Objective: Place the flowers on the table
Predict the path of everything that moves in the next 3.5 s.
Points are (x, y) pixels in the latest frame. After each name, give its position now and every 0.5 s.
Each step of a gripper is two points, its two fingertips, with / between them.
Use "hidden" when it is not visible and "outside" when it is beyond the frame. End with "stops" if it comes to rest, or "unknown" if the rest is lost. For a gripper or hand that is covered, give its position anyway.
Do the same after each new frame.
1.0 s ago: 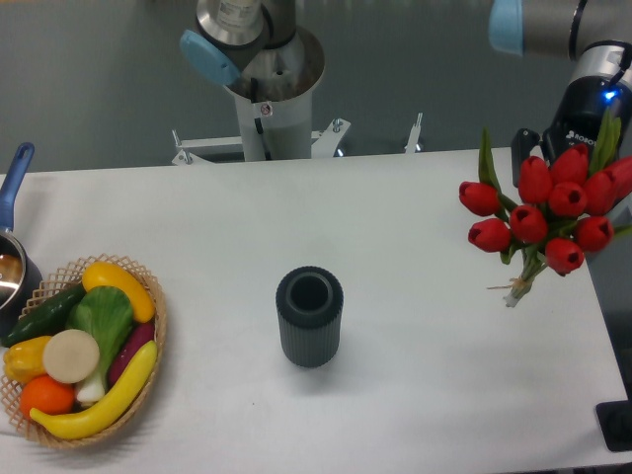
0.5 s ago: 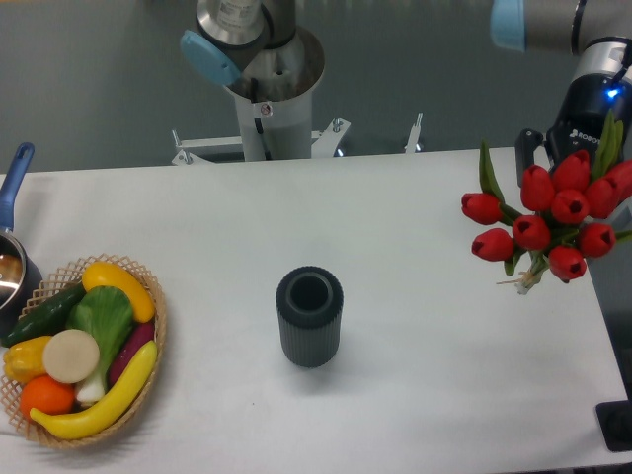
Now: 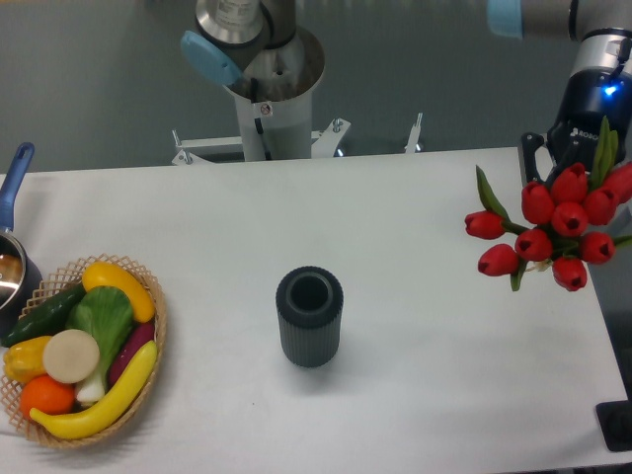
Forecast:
red tulip bouquet: (553, 223) (549, 243) (531, 271) (498, 304) (471, 333) (462, 350) (462, 356) (462, 363)
gripper: (576, 239)/(541, 228) (578, 245)/(544, 238) (566, 260)/(534, 253) (529, 293)/(503, 283) (496, 330)/(473, 318) (482, 345)/(459, 331) (522, 336)/(465, 309) (622, 267)/(553, 247)

